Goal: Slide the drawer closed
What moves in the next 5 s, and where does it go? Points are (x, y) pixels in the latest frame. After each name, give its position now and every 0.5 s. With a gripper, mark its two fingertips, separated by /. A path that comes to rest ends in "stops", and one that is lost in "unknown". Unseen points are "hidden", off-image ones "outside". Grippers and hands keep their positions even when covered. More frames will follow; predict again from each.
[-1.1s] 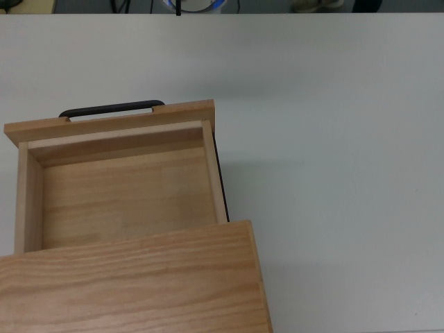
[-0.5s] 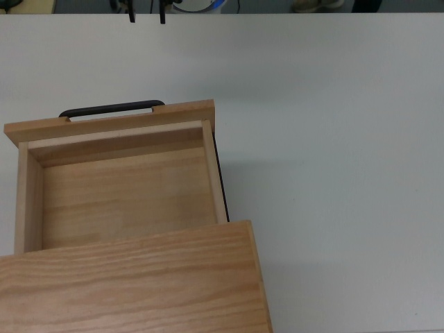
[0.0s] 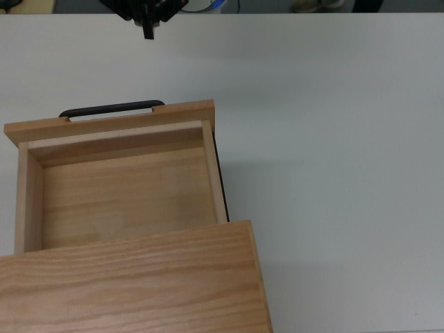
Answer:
wooden drawer with black handle: (120, 185) (120, 185) (120, 192) (124, 239) (129, 294) (130, 306) stops
gripper: (150, 36)/(150, 36) (156, 77)/(156, 77) (155, 109)/(156, 109) (158, 158)/(158, 158) (165, 225)/(166, 225) (170, 243)/(170, 243) (168, 195)/(169, 195) (167, 90)/(167, 90) (160, 35)/(172, 36) (143, 17)/(187, 18) (135, 12)/(193, 14)

